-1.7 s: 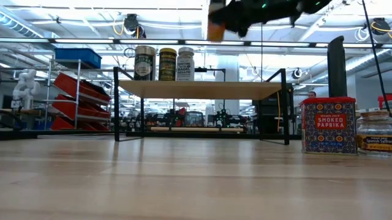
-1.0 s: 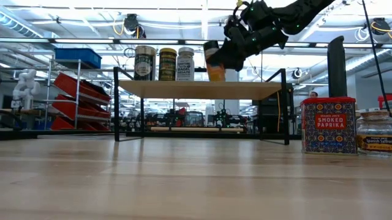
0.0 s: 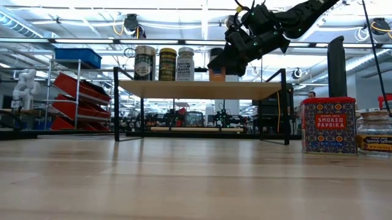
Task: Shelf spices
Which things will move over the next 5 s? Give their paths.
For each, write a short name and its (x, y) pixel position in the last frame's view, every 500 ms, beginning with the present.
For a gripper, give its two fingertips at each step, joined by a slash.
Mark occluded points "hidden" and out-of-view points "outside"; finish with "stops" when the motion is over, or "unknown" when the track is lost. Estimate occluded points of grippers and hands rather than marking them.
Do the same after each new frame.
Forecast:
smoked paprika tin: (329, 126) (329, 126) (329, 126) (329, 126) (329, 126) (329, 126) (321, 113) (312, 101) (288, 80) (263, 59) (246, 61)
robot's right gripper: (208, 67)/(211, 73) (212, 48)/(214, 56) (257, 13)/(254, 28) (314, 47)/(308, 65) (338, 90)/(323, 101) (337, 117)/(320, 118) (335, 116)/(324, 118) (318, 94)/(310, 100) (274, 5)/(268, 19) (257, 21)/(255, 25) (249, 54)/(247, 56)

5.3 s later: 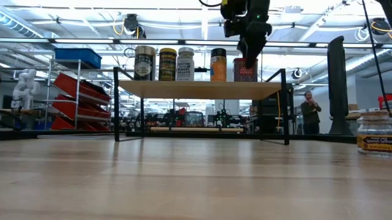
robot's right gripper: (249, 68)/(246, 70) (243, 67)/(240, 70) (243, 68)/(239, 71) (242, 67)/(239, 70) (244, 26)/(243, 31) outside outside/(335, 14) (386, 28)/(368, 44) (385, 64)/(360, 73) (389, 96)/(363, 102) (385, 105)/(360, 111)

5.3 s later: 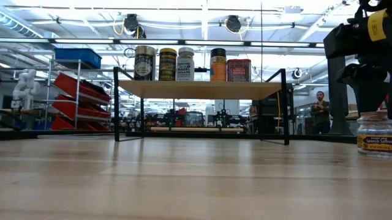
glass saffron jar: (377, 133) (377, 133) (372, 133) (372, 134) (375, 134) (375, 134) (372, 134) (358, 121) (332, 97) (303, 82) (274, 68)
robot's right gripper: (391, 118)/(364, 121) (383, 122)/(361, 123) (377, 122)/(362, 124) (371, 119)/(360, 121) (385, 117)/(362, 123) (388, 133)/(363, 134) (385, 130)/(364, 132) (368, 123)/(355, 126) (332, 82)/(323, 88) (277, 37)/(273, 44) (266, 48)/(264, 51)

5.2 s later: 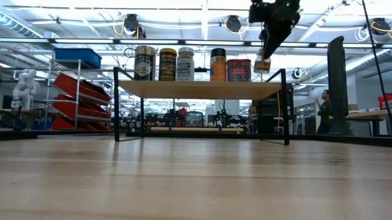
glass saffron jar: (263, 62) (262, 68) (260, 73) (260, 77) stops
robot's left gripper: outside outside outside outside outside outside outside outside (159, 5)/(159, 5) (152, 25)/(152, 25) (136, 40)/(136, 40)
robot's right gripper: (265, 57)/(263, 59) (264, 74)/(261, 75) (263, 74)/(259, 75) (263, 69)/(259, 69) (274, 24)/(269, 31) outside outside (340, 7)/(339, 7) (334, 12)/(334, 12) (326, 37)/(326, 37) (320, 63)/(320, 63)

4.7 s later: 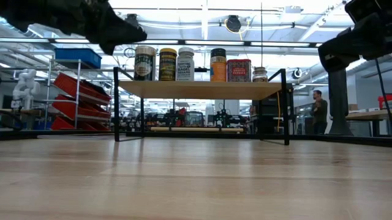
robot's left gripper: (147, 35)/(147, 35) (131, 39)/(131, 39) (122, 51)/(122, 51) (116, 54)/(116, 53) (109, 59)/(109, 59) (103, 55)/(103, 55) (99, 55)/(99, 55) stops
robot's right gripper: (322, 47)/(322, 47) (318, 64)/(318, 64) (318, 76)/(318, 76) (319, 78)/(319, 78) (321, 77)/(321, 77) (320, 71)/(320, 71) (314, 61)/(314, 61) (312, 54)/(312, 54) (316, 53)/(316, 53) (316, 45)/(316, 45) (318, 45)/(318, 45)

